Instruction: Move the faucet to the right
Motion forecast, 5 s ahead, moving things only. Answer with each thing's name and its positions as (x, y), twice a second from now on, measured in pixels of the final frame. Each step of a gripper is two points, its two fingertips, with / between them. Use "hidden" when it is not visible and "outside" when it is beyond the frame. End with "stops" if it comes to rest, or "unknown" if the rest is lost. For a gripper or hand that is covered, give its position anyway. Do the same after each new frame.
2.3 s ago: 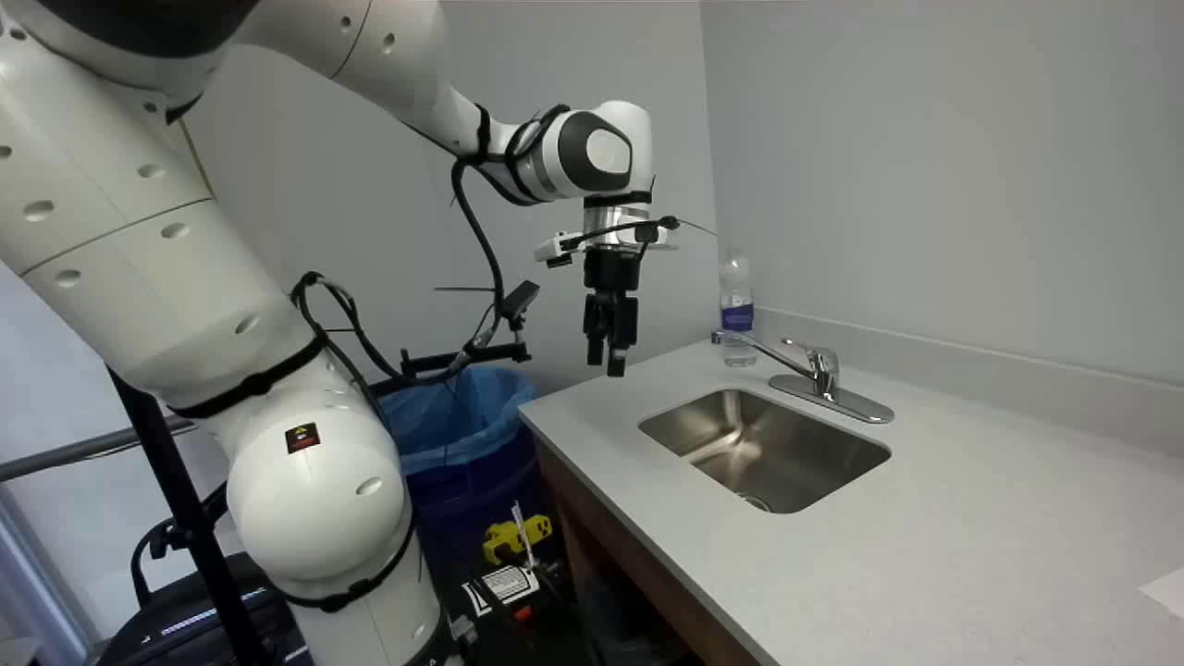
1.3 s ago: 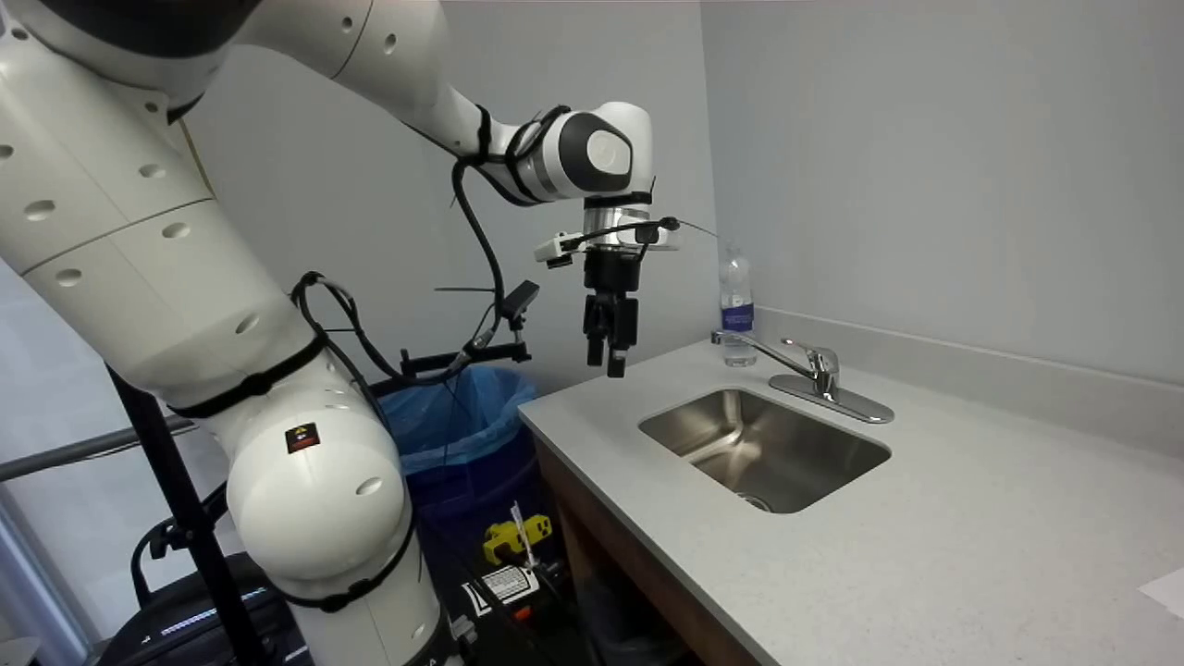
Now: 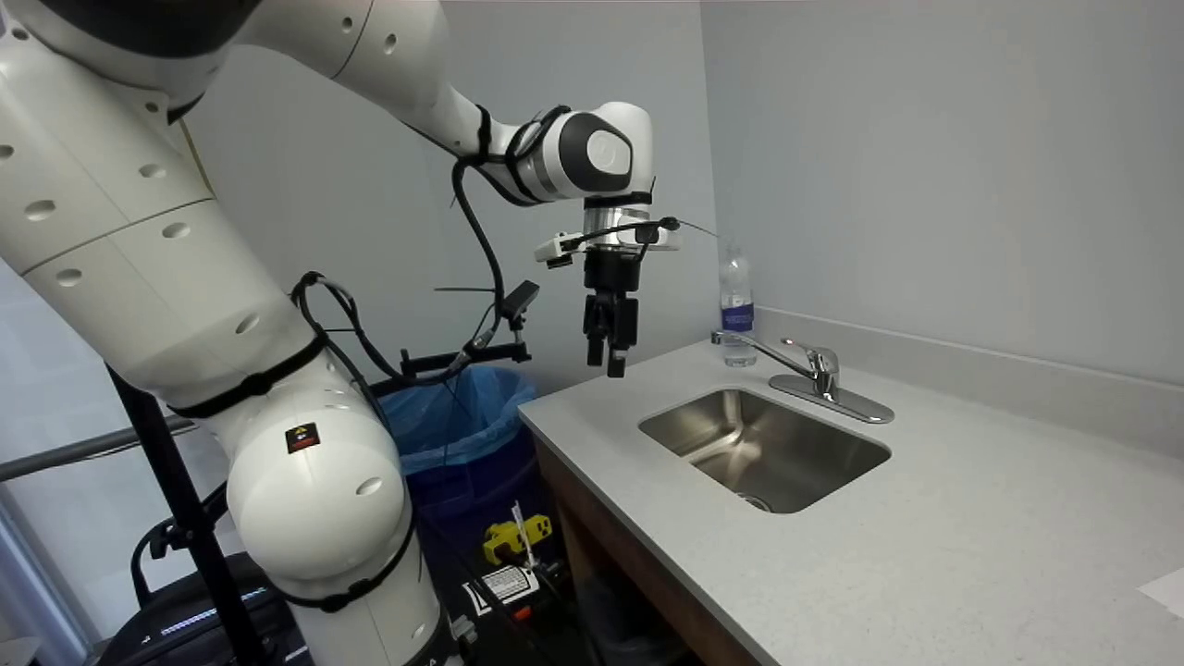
gripper: (617, 376)/(597, 366) (620, 377)/(600, 367) (637, 358)/(615, 348) (657, 330)/(631, 318) (678, 317)/(651, 303) (682, 315)/(654, 301) (684, 317)/(656, 304) (702, 320)/(670, 309) (722, 308)/(679, 302) stops

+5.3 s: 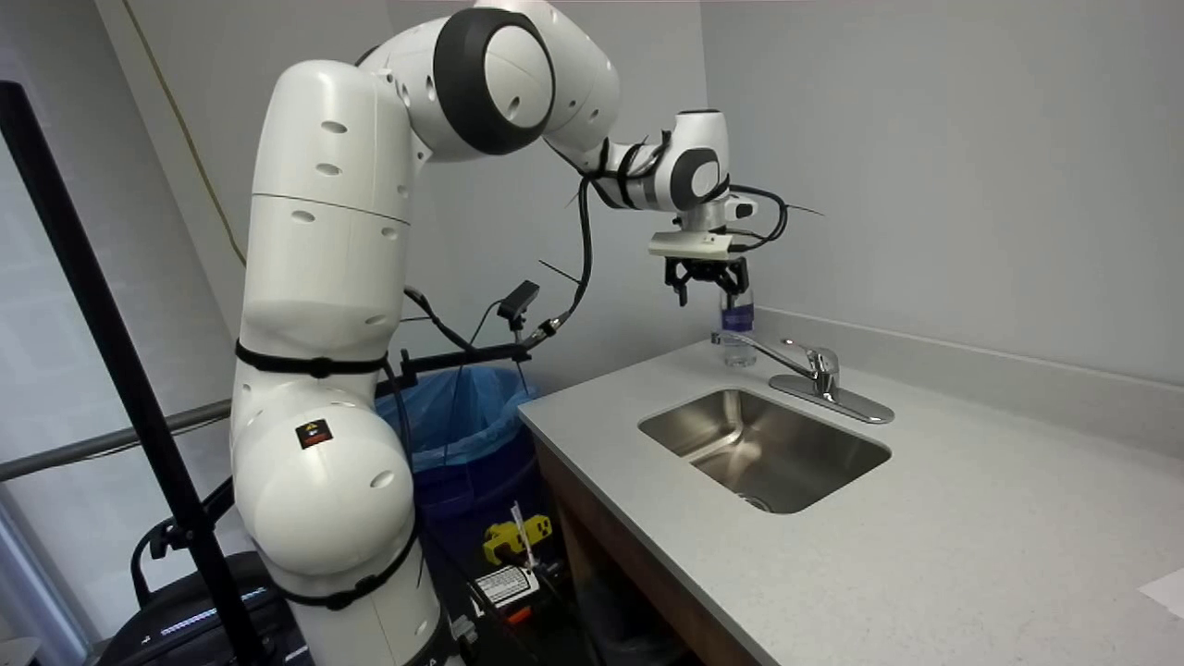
gripper: (729, 310)/(686, 305) (732, 317)/(691, 313) (730, 318)/(689, 314) (734, 323)/(694, 319) (735, 328)/(697, 324) (733, 337)/(695, 332) (734, 343)/(695, 341) (749, 355)/(707, 354) (758, 361)/(716, 360) (770, 367)/(728, 366) (776, 370)/(735, 368)

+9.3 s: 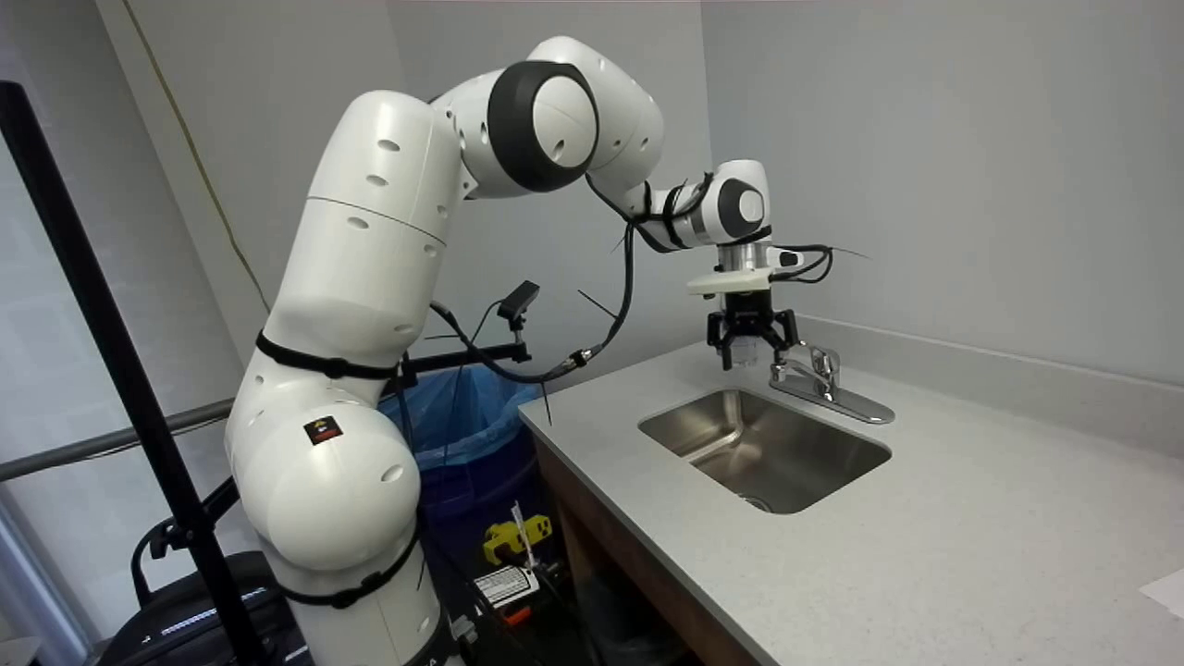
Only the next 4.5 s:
chrome faucet spout: (799, 370) (813, 372) (829, 374) (843, 376) stops
gripper: (778, 371)/(730, 369) (798, 377)/(752, 375) (816, 379)/(772, 376) (833, 380)/(792, 377) (838, 379)/(799, 377) (817, 362)/(774, 359) (804, 335)/(759, 333) (801, 312)/(756, 310) (808, 287)/(761, 285) (803, 285)/(754, 284)

